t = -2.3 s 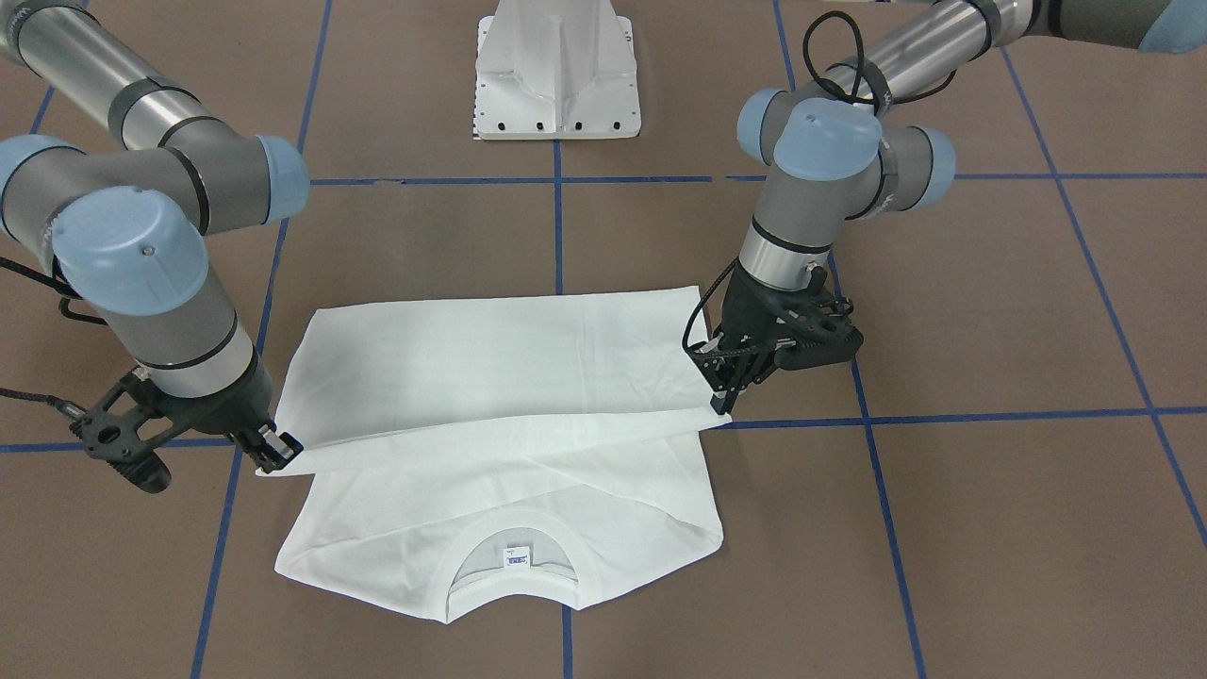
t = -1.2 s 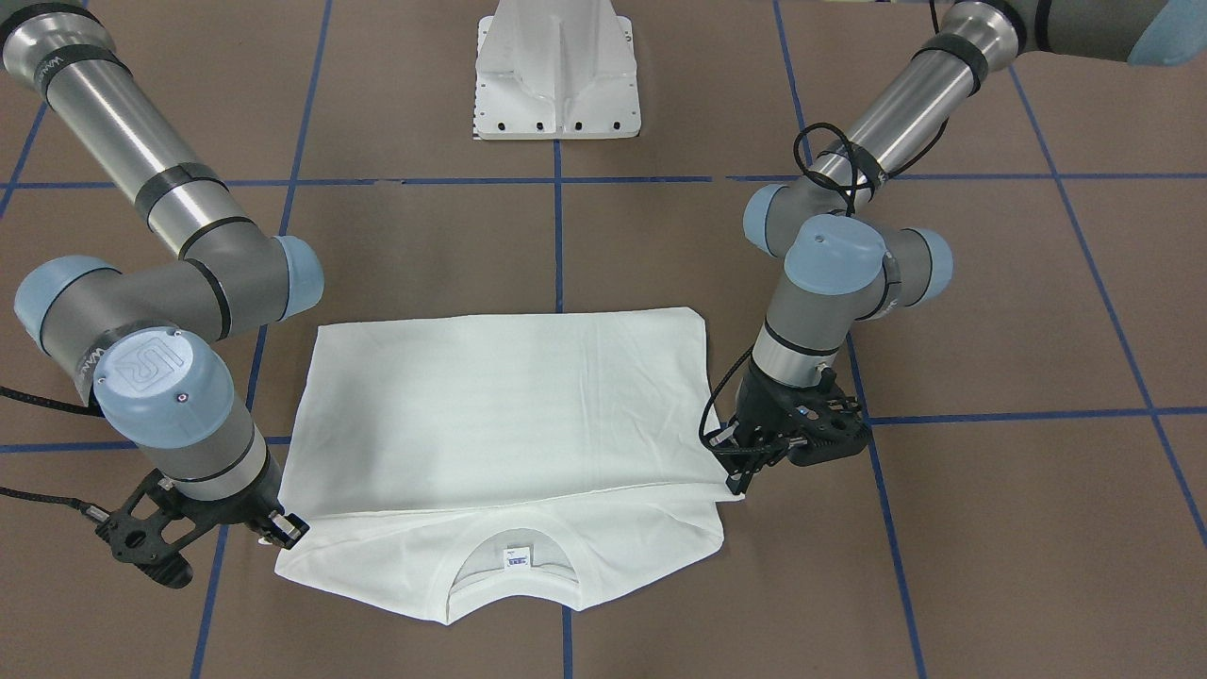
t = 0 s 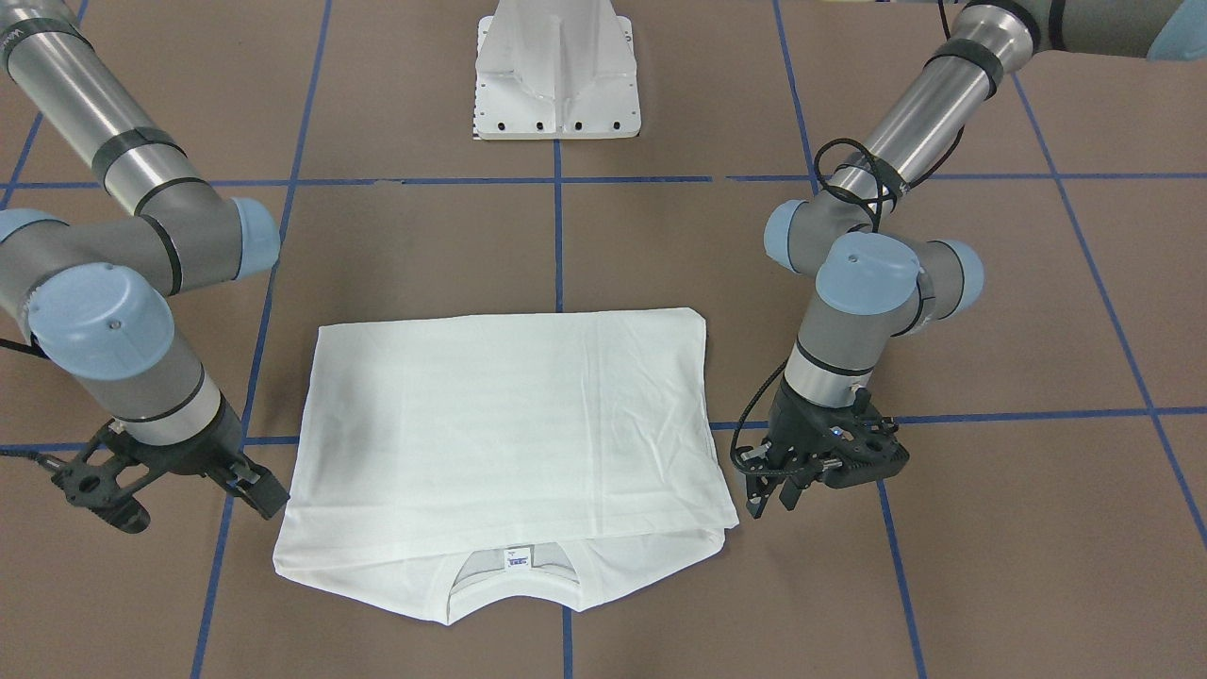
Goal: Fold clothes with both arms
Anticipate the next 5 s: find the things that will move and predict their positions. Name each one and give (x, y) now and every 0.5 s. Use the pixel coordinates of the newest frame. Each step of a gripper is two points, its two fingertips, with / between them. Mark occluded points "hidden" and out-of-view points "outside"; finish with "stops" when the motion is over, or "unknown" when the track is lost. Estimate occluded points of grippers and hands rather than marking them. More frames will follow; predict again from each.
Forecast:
white T-shirt: (505, 456) (505, 456) (505, 456) (505, 456) (502, 453) (482, 422) (445, 347) (413, 277) (409, 259) stops
robot's left gripper: (784, 506)/(753, 514) (785, 505)/(754, 512) (787, 504)/(755, 511) (787, 505)/(756, 512) (787, 505)/(756, 512) (777, 495)/(745, 501) (733, 426)/(703, 428) (677, 327)/(647, 327) (651, 262)/(614, 265) (632, 226)/(599, 232) (627, 225)/(596, 231)
robot's right gripper: (274, 513)/(216, 474) (317, 385)/(275, 346) (343, 346)/(310, 307) (352, 341)/(333, 317) (343, 329)/(342, 328) (328, 289)/(328, 289) (343, 174)/(343, 174) (360, 102)/(360, 102) (374, 77)/(354, 63) (381, 90)/(338, 57) (375, 103)/(333, 68)

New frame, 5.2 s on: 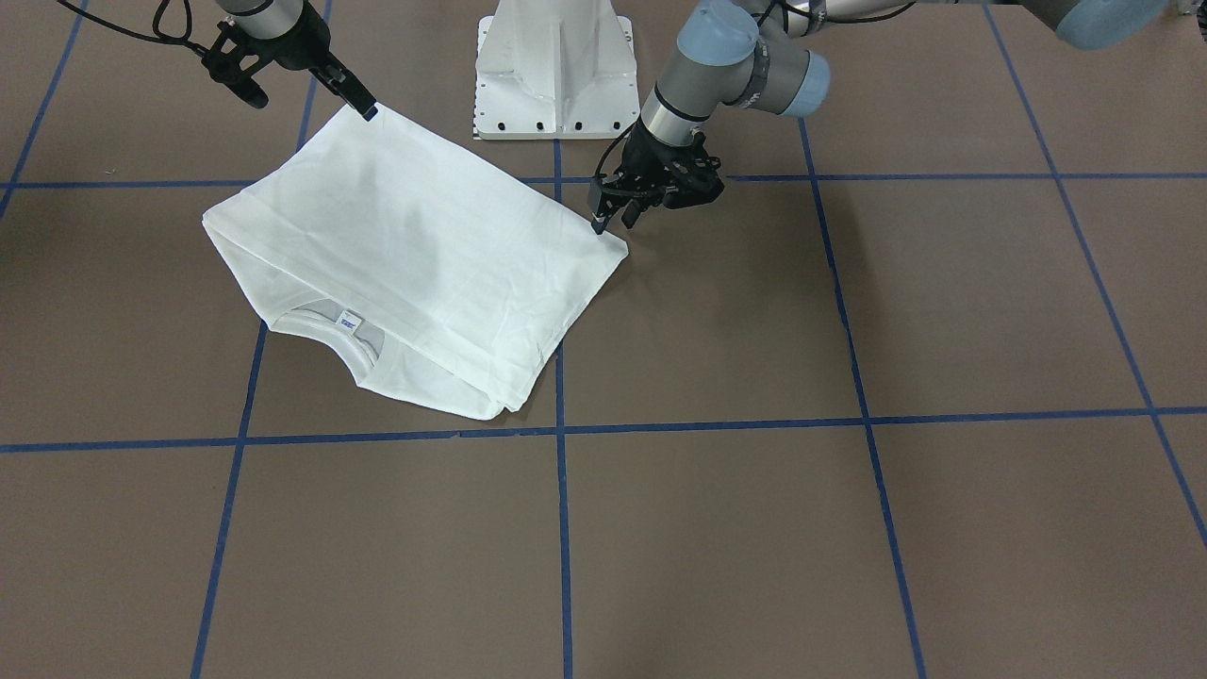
white T-shirt: (409, 260) (409, 260) (409, 260) (409, 260) (409, 260) (409, 260) (409, 260) (409, 260) (441, 283) (475, 307) (510, 332)
robot's left gripper: (623, 227)/(595, 232) (609, 233)/(582, 237) (602, 251)/(601, 251) (627, 287)/(627, 287) (633, 274)/(608, 276) (628, 254)/(597, 258) (631, 246)/(599, 251) (625, 240)/(599, 245) (609, 240)/(608, 240) (631, 269)/(630, 269) (697, 381)/(697, 381)
robot's right gripper: (372, 116)/(331, 82) (368, 145)/(329, 110) (370, 147)/(331, 111) (377, 147)/(339, 112) (374, 188)/(338, 153) (362, 256)/(322, 225) (358, 284)/(315, 255) (356, 285)/(313, 256) (351, 280)/(309, 248) (348, 279)/(306, 248) (340, 283)/(298, 250)

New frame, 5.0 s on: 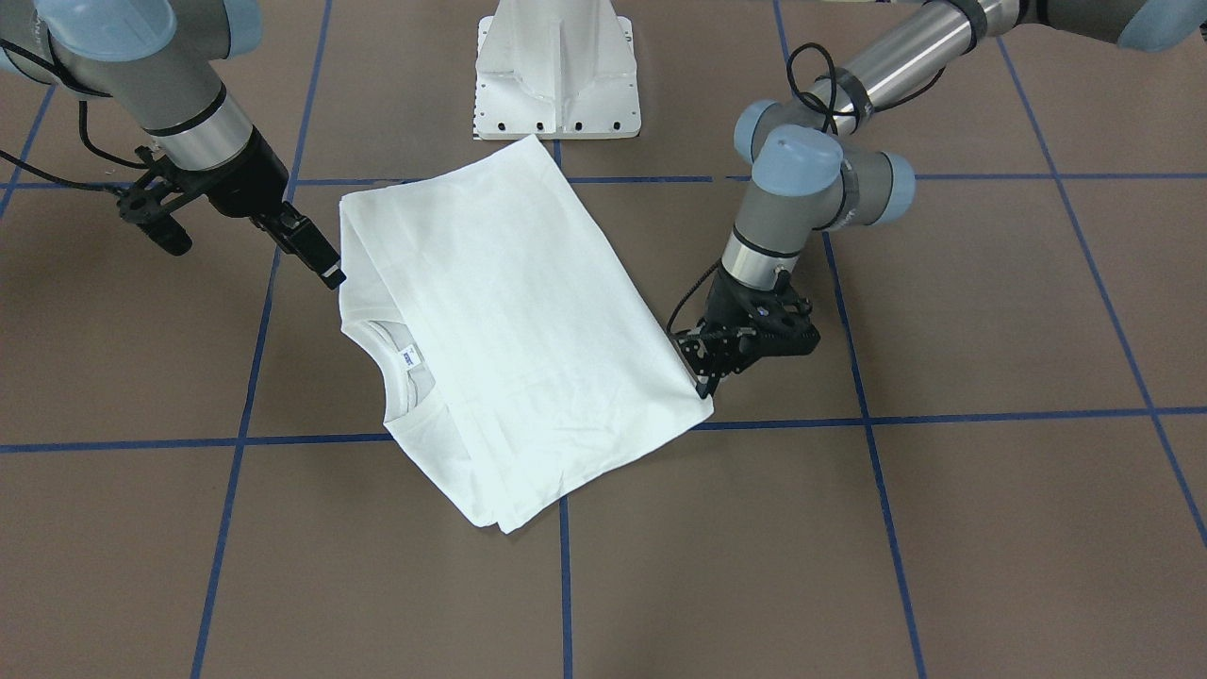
white T-shirt: (513, 334) (540, 366) (567, 398) (571, 404) (571, 404) (571, 404) (571, 404) (571, 401) (566, 390) (561, 378) (557, 371)
robot's left gripper: (702, 397)/(702, 397) (729, 532)/(729, 532) (731, 545)/(705, 546) (747, 496)/(695, 493) (753, 480)/(703, 478) (754, 479)/(705, 476) (757, 477)/(708, 475) (753, 477)/(707, 474) (744, 451)/(702, 448) (722, 325)/(689, 321) (693, 230)/(665, 228)
robot's right gripper: (338, 283)/(297, 251) (336, 286)/(295, 254) (382, 277)/(339, 249) (450, 244)/(407, 221) (477, 231)/(433, 209) (488, 228)/(445, 207) (490, 232)/(454, 214) (474, 226)/(471, 225) (466, 221)/(464, 220) (465, 197)/(463, 196) (461, 188)/(459, 187)

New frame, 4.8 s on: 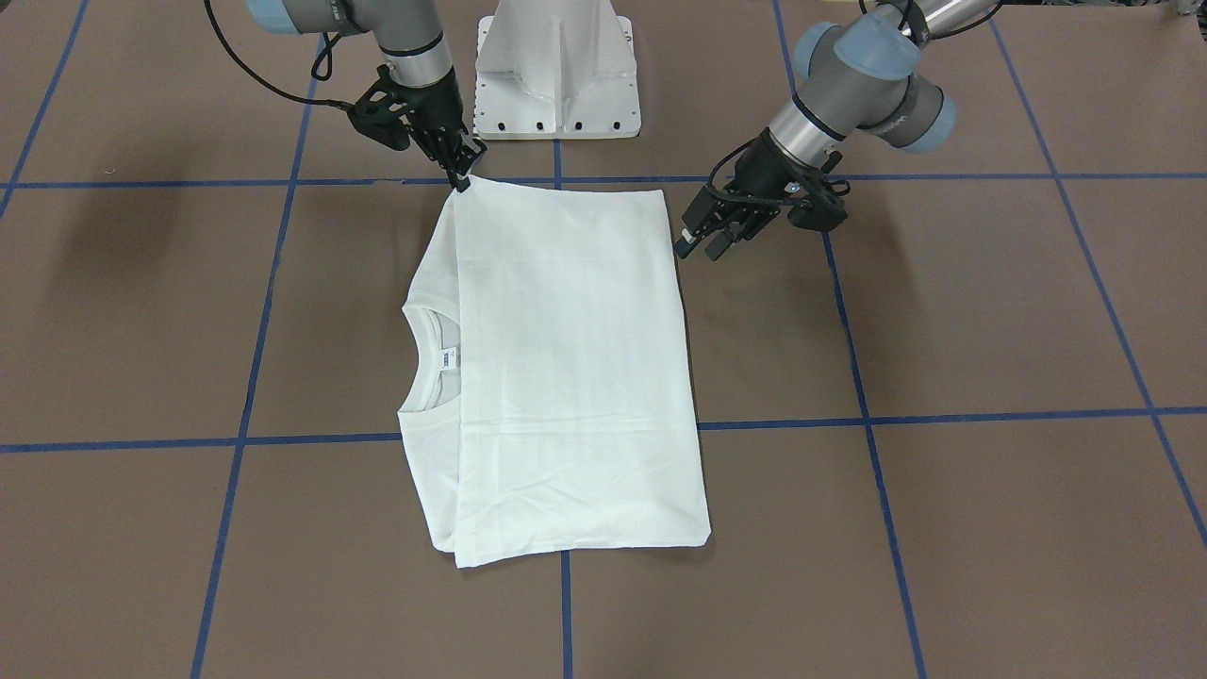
white T-shirt: (558, 372) (556, 370) (556, 368) (556, 366) (556, 366) (555, 363) (546, 329) (536, 295) (530, 288) (531, 329) (532, 354)
robot's left gripper: (707, 259)/(677, 256) (679, 217)/(652, 217) (666, 208)/(640, 209) (663, 204)/(640, 205) (657, 198)/(637, 199) (645, 196)/(643, 196) (634, 176)/(633, 176) (619, 109)/(617, 109) (607, 119)/(606, 119) (632, 242)/(630, 242) (650, 335)/(648, 335)
robot's right gripper: (463, 189)/(461, 188) (461, 187)/(459, 186) (461, 186)/(459, 184) (459, 183)/(456, 182) (459, 183)/(457, 181) (459, 182)/(456, 180) (451, 171)/(449, 170) (432, 113)/(430, 112) (429, 143)/(426, 142) (418, 256)/(415, 255) (418, 343)/(415, 341)

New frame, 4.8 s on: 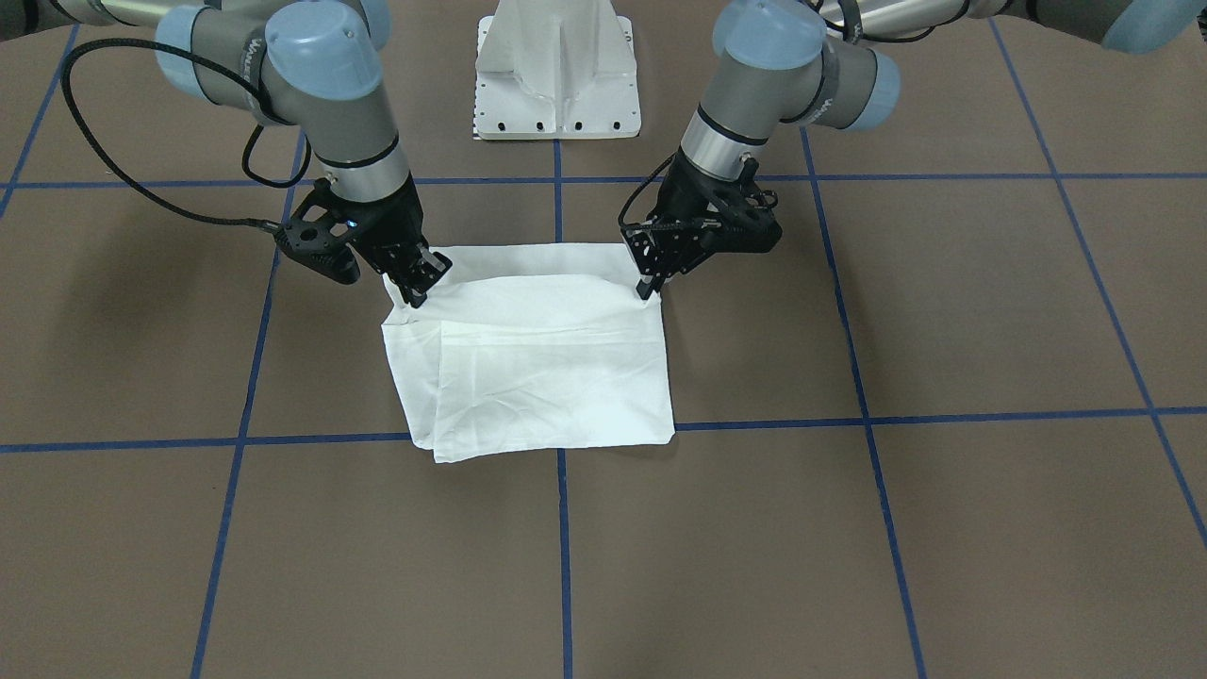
robot's left gripper: (645, 298)/(643, 298) (651, 359)/(649, 359) (703, 403)/(676, 403) (816, 408)/(751, 400) (968, 374)/(898, 351) (1121, 339)/(1045, 314) (1192, 318)/(1112, 299) (1202, 320)/(1121, 298) outside/(1193, 291) outside outside
robot's right gripper: (418, 304)/(415, 302) (424, 381)/(421, 380) (397, 431)/(370, 420) (235, 471)/(163, 453) (65, 451)/outside outside outside outside outside outside outside

